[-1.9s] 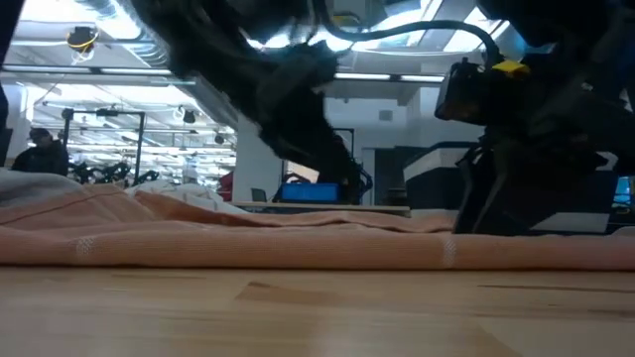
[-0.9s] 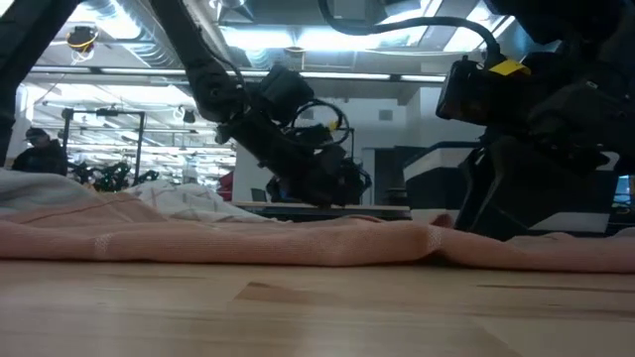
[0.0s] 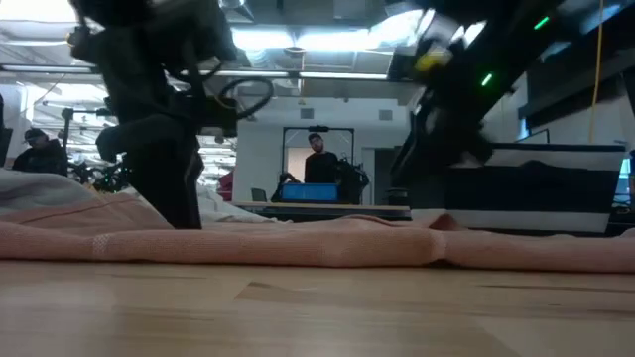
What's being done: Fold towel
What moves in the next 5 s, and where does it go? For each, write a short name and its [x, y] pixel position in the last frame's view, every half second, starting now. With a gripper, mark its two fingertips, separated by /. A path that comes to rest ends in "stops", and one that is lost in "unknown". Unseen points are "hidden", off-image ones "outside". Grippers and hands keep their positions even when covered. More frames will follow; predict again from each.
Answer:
peach towel with white stripes: [313, 241] [319, 240] [321, 240] [317, 243] [317, 247] [314, 259] stops
robot's left gripper: [197, 232]/[192, 236] [214, 229]/[213, 231] [198, 233]/[195, 237] [190, 193]/[182, 184] [64, 263]/[28, 252] [47, 160]/outside [172, 152]/[168, 150] [148, 215]/[150, 210] [145, 225]/[146, 223] [153, 223]/[153, 223] [156, 223]/[156, 223]
robot's right gripper: [390, 169]/[390, 158] [430, 216]/[417, 201] [402, 171]/[398, 150] [465, 165]/[441, 168] [589, 244]/[531, 235] outside/[564, 131] [390, 117]/[382, 118] [398, 170]/[391, 169] [410, 173]/[401, 172] [439, 214]/[429, 210] [442, 227]/[432, 222]

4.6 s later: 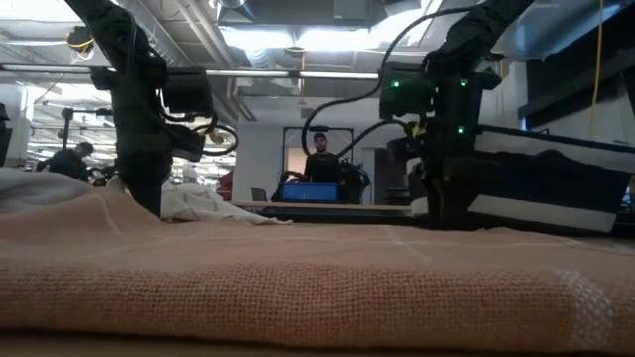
peach towel with white stripes: [313, 263] [313, 262] [313, 262] [313, 255] [313, 239] [313, 212] [313, 185] [314, 165] [316, 155] [317, 152] [317, 162]
robot's left gripper: [156, 223]/[156, 223] [156, 223]/[156, 223] [157, 223]/[156, 223] [157, 222]/[157, 222] [173, 151]/[173, 151] [157, 100]/[157, 100] [123, 17]/[123, 17] outside outside stops
robot's right gripper: [442, 221]/[432, 216] [439, 226]/[429, 222] [438, 225]/[429, 221] [436, 224]/[435, 223] [413, 154]/[412, 153] [447, 113]/[446, 113] [511, 44]/[510, 44] outside outside outside outside

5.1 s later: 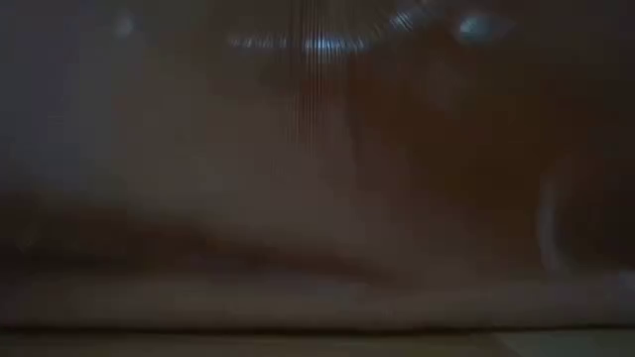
peach towel with white stripes: [317, 164] [317, 177] [314, 194] [315, 227] [316, 244] [317, 232] [317, 233] [317, 241] [317, 248] stops
robot's left gripper: outside outside [61, 27]/[61, 27] [86, 151]/[86, 151] [62, 203]/[62, 203] [122, 147]/[121, 147] [143, 163]/[143, 163] [142, 166]/[142, 169] [127, 134]/[113, 116] [54, 193]/[32, 178] [349, 115]/[353, 94]
robot's right gripper: outside outside [550, 83]/[550, 83] [516, 145]/[516, 145] [535, 187]/[534, 187] [498, 145]/[498, 145] [485, 167]/[484, 167] [480, 170]/[477, 163] [521, 125]/[499, 134] outside outside

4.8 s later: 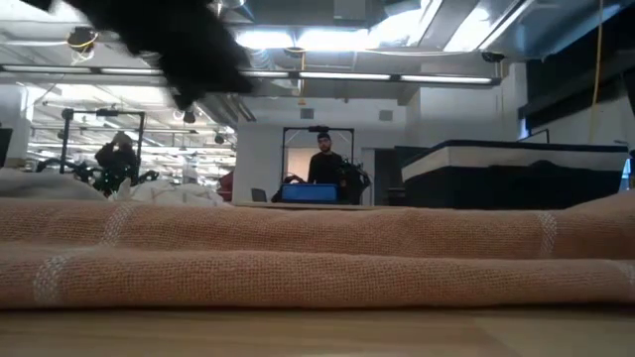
robot's left gripper: [266, 85]/[262, 61] [409, 205]/[421, 196] [373, 248]/[389, 242] [405, 184]/[418, 173] [325, 103]/[327, 51] [224, 232]/[219, 210] [127, 272]/[104, 260] outside [122, 168]/[115, 167] [138, 238]/[136, 243] [151, 244]/[152, 249]
robot's right gripper: outside outside outside outside [614, 150]/[572, 147] [563, 244]/[540, 228] [556, 226]/[538, 209] [630, 80]/[566, 101] outside [155, 61]/[193, 124] [87, 259]/[157, 254]

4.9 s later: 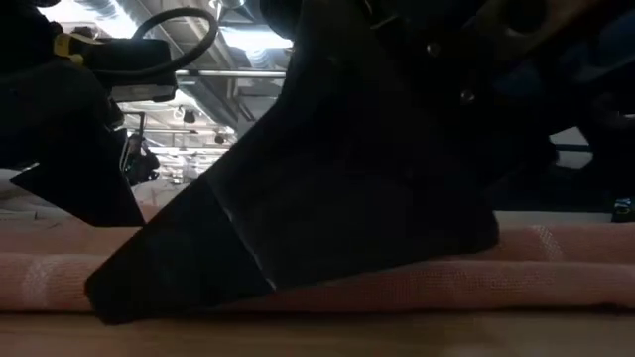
robot's left gripper: [147, 245]/[147, 249] [148, 168]/[144, 163] outside [97, 174]/[64, 156] [95, 188]/[50, 188] [103, 232]/[62, 243] [84, 257]/[40, 271] [85, 257]/[39, 271] [66, 264]/[57, 267] [75, 262]/[71, 263] [96, 249]/[63, 253]
robot's right gripper: [99, 262]/[161, 257] [129, 56]/[176, 135] outside outside/[562, 128] [591, 190]/[536, 189] [582, 198]/[530, 199] [595, 208]/[536, 207] [602, 253]/[545, 242] [578, 250]/[567, 247] [563, 247]/[562, 246] [561, 247]/[559, 246]

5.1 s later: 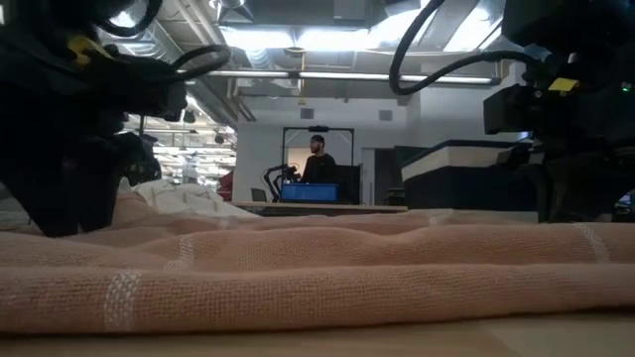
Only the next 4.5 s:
peach towel with white stripes: [327, 259] [323, 256] [322, 255] [322, 250] [326, 193] [329, 139] [331, 89] [332, 25] [342, 79] [109, 10]
pale grey towel: [35, 197] [35, 197] [35, 197] [35, 196] [27, 170] [45, 168] [69, 174] [99, 178] [84, 198] [104, 178]
robot's left gripper: [100, 243]/[70, 247] [103, 230]/[75, 236] [97, 243]/[69, 250] [81, 243]/[79, 244] [132, 88]/[132, 88] [128, 23]/[128, 22] outside outside outside outside
robot's right gripper: [557, 246]/[556, 246] [556, 246]/[554, 246] [556, 246]/[554, 246] [552, 244]/[551, 243] [547, 116]/[547, 116] [552, 38]/[551, 38] outside outside outside outside

